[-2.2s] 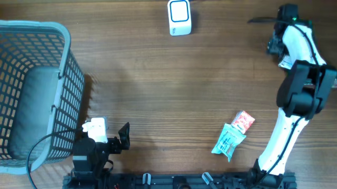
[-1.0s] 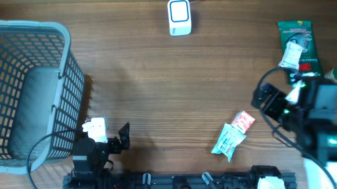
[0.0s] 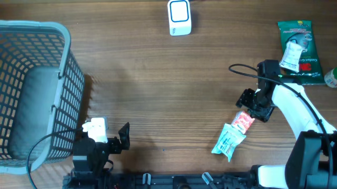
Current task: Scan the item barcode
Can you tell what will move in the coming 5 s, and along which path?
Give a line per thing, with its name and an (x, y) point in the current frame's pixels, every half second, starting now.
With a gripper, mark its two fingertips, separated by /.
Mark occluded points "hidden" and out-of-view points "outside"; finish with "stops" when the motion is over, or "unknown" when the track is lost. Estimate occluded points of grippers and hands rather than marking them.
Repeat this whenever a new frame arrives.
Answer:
small red tissue pack: (243, 122) (241, 123) (228, 119) (221, 116) (215, 117) (200, 117) (177, 53) (178, 15) (174, 4) hidden hidden
robot's right gripper: (240, 107)/(255, 116) (241, 115)/(249, 120) (235, 114)/(237, 115) (228, 115)/(227, 116) (226, 122)/(225, 123) (208, 121)/(210, 123) (181, 40)/(182, 42) (190, 2)/(191, 3) outside outside (266, 25)/(269, 25)

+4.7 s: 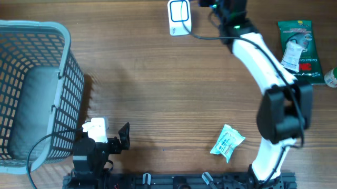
teal wipes packet: (227, 143) (227, 143) (227, 143) (227, 143) (227, 143) (225, 142) (216, 124) (210, 113) (209, 115) (212, 116) (215, 118)
robot's right gripper: outside (287, 62)/(292, 62) (249, 53)/(273, 56) (245, 88)/(273, 99) (219, 136)/(236, 154) (225, 137)/(232, 150) (215, 111)/(219, 120) (214, 106)/(214, 107) (204, 115)/(204, 115) (205, 113)/(205, 113) (213, 119)/(232, 133)

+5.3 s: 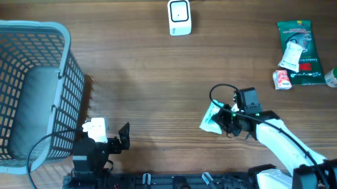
teal wipes packet: (214, 118) (205, 135) (198, 140) (199, 141) (203, 139) (200, 135) (200, 135) (200, 135) (195, 129) (189, 124) (184, 120)
robot's right gripper: (214, 120)/(216, 123) (205, 137)/(205, 137) (198, 139)/(198, 140) (198, 139)/(198, 140) (204, 118)/(202, 137) (196, 87)/(202, 106) (198, 105)/(217, 107) (189, 122)/(206, 117) (190, 123)/(197, 124) (185, 103)/(185, 103) (181, 89)/(193, 102)

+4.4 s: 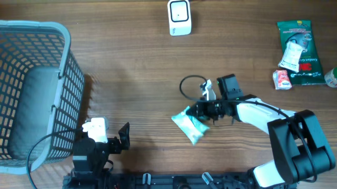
teal wipes packet: (190, 125) (185, 121) (180, 117) (179, 114) (181, 106) (185, 86) (187, 68) hidden hidden (216, 16) (262, 56)
robot's right gripper: (187, 111)/(187, 111) (181, 86)/(191, 101) (171, 104)/(186, 107) (174, 108)/(174, 109) (181, 101)/(181, 101) (190, 70)/(190, 70) (187, 68)/(187, 68) (197, 11)/(197, 11) outside (197, 2)/(197, 2) (267, 48)/(267, 48)

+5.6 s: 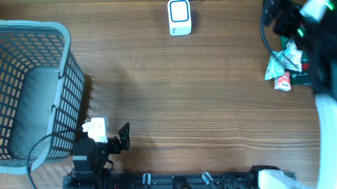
robot's left gripper: (103, 124)/(128, 125) (103, 124)/(128, 125) (103, 124)/(128, 125) (103, 124)/(128, 125) (103, 124)/(128, 125) (103, 124)/(128, 125) (103, 124)/(128, 125) (103, 124)/(128, 125) (103, 124)/(128, 125) (102, 125)/(127, 125) (97, 100)/(124, 103)
robot's right gripper: (266, 1)/(295, 12) (288, 131)/(324, 123) (273, 170)/(306, 167) (301, 159)/outside (244, 103)/(277, 94) (234, 100)/(263, 92) (237, 99)/(264, 95) (239, 99)/(268, 94) stops

